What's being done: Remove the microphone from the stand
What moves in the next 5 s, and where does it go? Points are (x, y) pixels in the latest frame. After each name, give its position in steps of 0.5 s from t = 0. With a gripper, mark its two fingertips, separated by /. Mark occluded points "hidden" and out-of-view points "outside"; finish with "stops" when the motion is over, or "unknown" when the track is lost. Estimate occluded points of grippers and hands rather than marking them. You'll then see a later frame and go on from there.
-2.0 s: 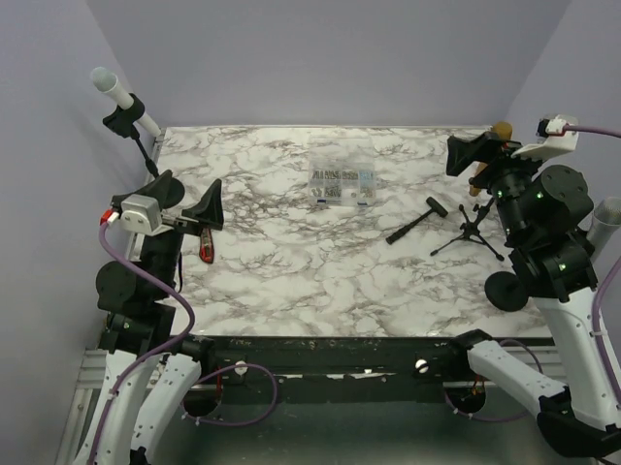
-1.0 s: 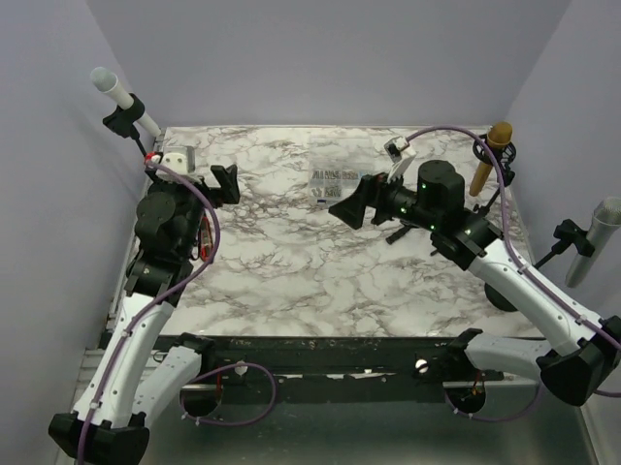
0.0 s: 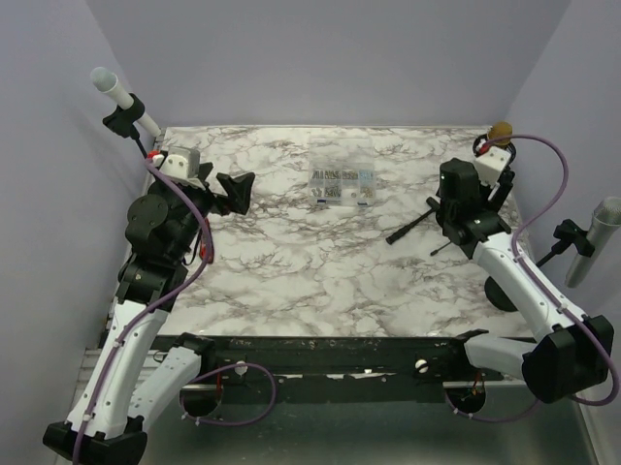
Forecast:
gold microphone: (490, 158) (490, 158) (490, 158) (481, 155) (461, 129) (333, 195) (323, 209) (317, 220) (320, 224) stops
black tripod stand with shock mount: (479, 200) (479, 200) (479, 200) (474, 197) (458, 170) (348, 230) (343, 237) (340, 243) stops
robot's left gripper: (214, 163)/(253, 172) (221, 164)/(259, 175) (221, 164)/(260, 176) (221, 164)/(260, 176) (221, 164)/(260, 176) (227, 165)/(264, 177) (241, 166)/(275, 181) (270, 174)/(296, 202) (299, 191)/(320, 224) (302, 193)/(325, 224) (309, 197)/(331, 224)
robot's right gripper: (461, 184)/(493, 199) (479, 185)/(505, 202) (484, 190)/(498, 198) (491, 189)/(493, 191) (472, 165)/(474, 165) (363, 207)/(365, 206) (346, 224)/(348, 222) (344, 222)/(345, 221) (350, 233)/(362, 221) (358, 245)/(384, 239) (352, 252)/(366, 259)

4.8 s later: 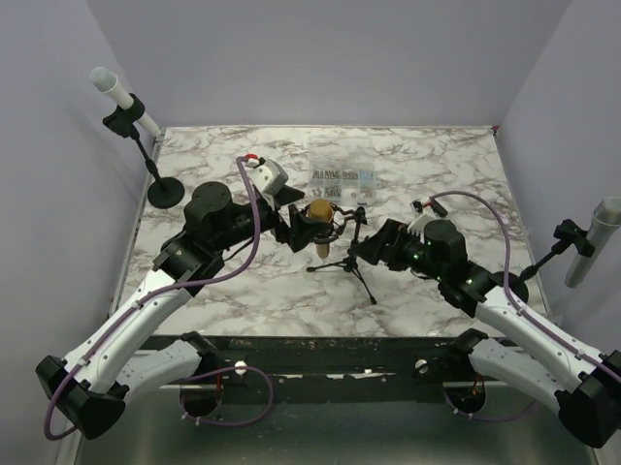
gold microphone: (321, 227) (320, 226) (320, 225) (304, 218) (267, 204) (230, 191) (227, 202) (252, 186) (258, 177) (261, 186) (262, 188)
robot's left gripper: (306, 194)/(328, 222) (313, 198)/(331, 219) (321, 205)/(333, 218) (315, 187)/(328, 201) (304, 150)/(319, 167) (203, 131)/(228, 139) (201, 194)/(212, 182) (226, 190)/(225, 176) (234, 176)/(231, 162) (236, 189)/(233, 175) (236, 200)/(233, 182)
robot's right gripper: (353, 248)/(372, 252) (354, 250)/(367, 258) (365, 251)/(379, 258) (381, 248)/(399, 254) (392, 250)/(414, 254) (395, 248)/(417, 252) (394, 249)/(417, 253) (396, 248)/(418, 252) (402, 245)/(424, 249) (407, 242)/(429, 246) (412, 239)/(434, 244)

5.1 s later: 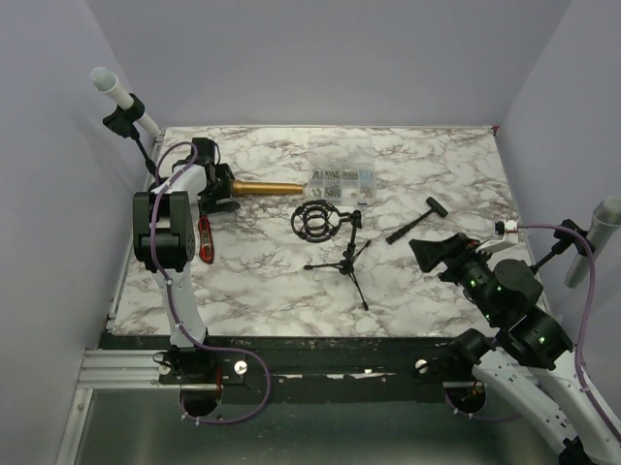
robot's left gripper: (237, 204)/(232, 180) (234, 200)/(231, 170) (237, 222)/(241, 191) (290, 182)/(306, 185) (281, 201)/(303, 210) (280, 200)/(302, 212) (279, 200)/(301, 212) (282, 203)/(303, 215) (284, 204)/(305, 216) stops
robot's right gripper: (413, 239)/(435, 244) (412, 239)/(434, 243) (389, 245)/(412, 247) (348, 257)/(359, 264) (346, 249)/(351, 256) (344, 250)/(348, 257) (348, 244)/(349, 245) (353, 241)/(355, 243) (348, 242)/(367, 252) (351, 241)/(358, 249) (354, 237)/(357, 244)

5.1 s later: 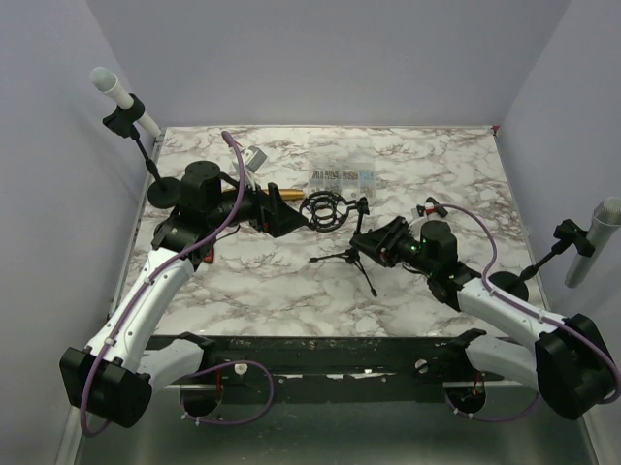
black tripod stand with shock mount: (343, 235) (341, 233) (343, 232) (344, 231) (345, 231) (345, 232) (345, 232) (352, 229) stops
robot's right gripper: (353, 239)/(357, 245) (352, 239)/(354, 242) (353, 235)/(357, 237) (351, 232)/(363, 238) (352, 237)/(363, 245) (353, 235)/(358, 242) (353, 239)/(356, 244) (360, 235)/(362, 238) (362, 236)/(366, 238) (360, 231)/(375, 237) (392, 205)/(419, 214)

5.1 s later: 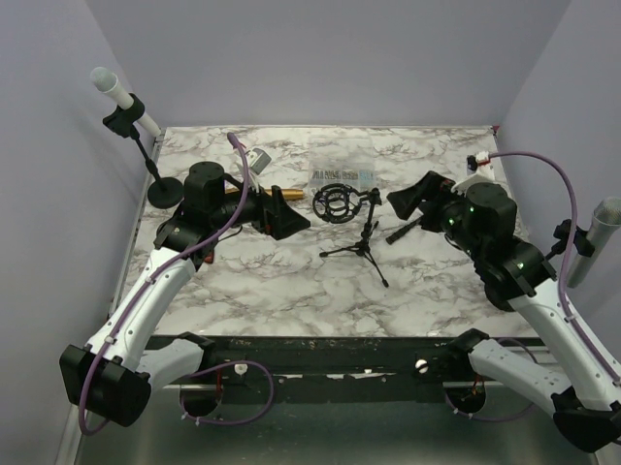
black tripod stand with shock mount: (354, 228) (354, 228) (354, 229) (354, 237) (354, 247) (354, 248) (354, 247) (354, 247) (354, 246) (355, 232) (360, 217)
robot's right gripper: (390, 194)/(418, 203) (370, 190)/(397, 199) (369, 193)/(390, 203) (367, 219)/(389, 229) (371, 216)/(395, 226) (391, 237)/(409, 243) (369, 269)/(389, 271) (366, 266)/(378, 266) (365, 268)/(366, 268) (365, 260)/(366, 260) (365, 252)/(366, 252)

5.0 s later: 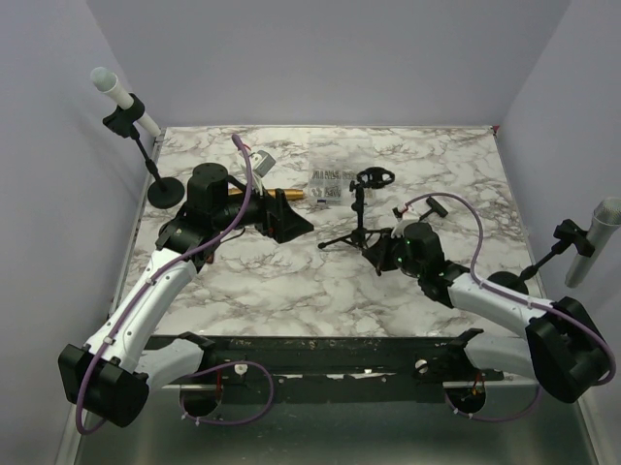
black tripod stand with shock mount: (360, 217) (356, 232) (351, 244) (349, 240) (347, 228) (347, 218) stops
robot's left gripper: (294, 211)/(313, 226) (294, 211)/(313, 226) (294, 211)/(313, 226) (295, 211)/(314, 226) (290, 208)/(312, 223) (248, 196)/(281, 209) (195, 178)/(235, 175) (115, 138)/(155, 118) (103, 110)/(138, 89) (99, 108)/(126, 87) (108, 95)/(117, 90)
robot's right gripper: (365, 252)/(366, 251) (361, 263)/(365, 263) (361, 261)/(379, 263) (360, 245)/(376, 245) (352, 230)/(363, 231) (352, 229)/(377, 230) stops

